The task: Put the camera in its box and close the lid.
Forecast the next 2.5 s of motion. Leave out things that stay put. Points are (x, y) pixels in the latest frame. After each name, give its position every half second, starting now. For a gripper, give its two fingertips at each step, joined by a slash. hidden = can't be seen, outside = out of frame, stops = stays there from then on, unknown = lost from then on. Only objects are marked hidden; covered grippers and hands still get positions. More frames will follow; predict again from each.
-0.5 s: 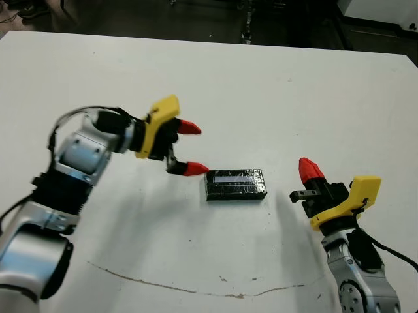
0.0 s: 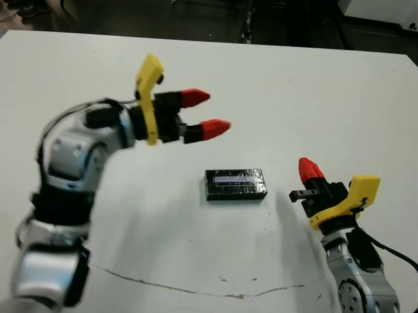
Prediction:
left gripper: (210, 96)/(230, 124) (234, 127)/(248, 140) (238, 149)/(245, 156) (231, 157)/(233, 160) (182, 111)/(185, 113) (152, 83)/(156, 85)
right gripper: (300, 159)/(304, 158) (305, 158)/(309, 156) (313, 155)/(317, 154) (318, 152)/(322, 152) (314, 151)/(318, 150) (312, 150)/(316, 149)

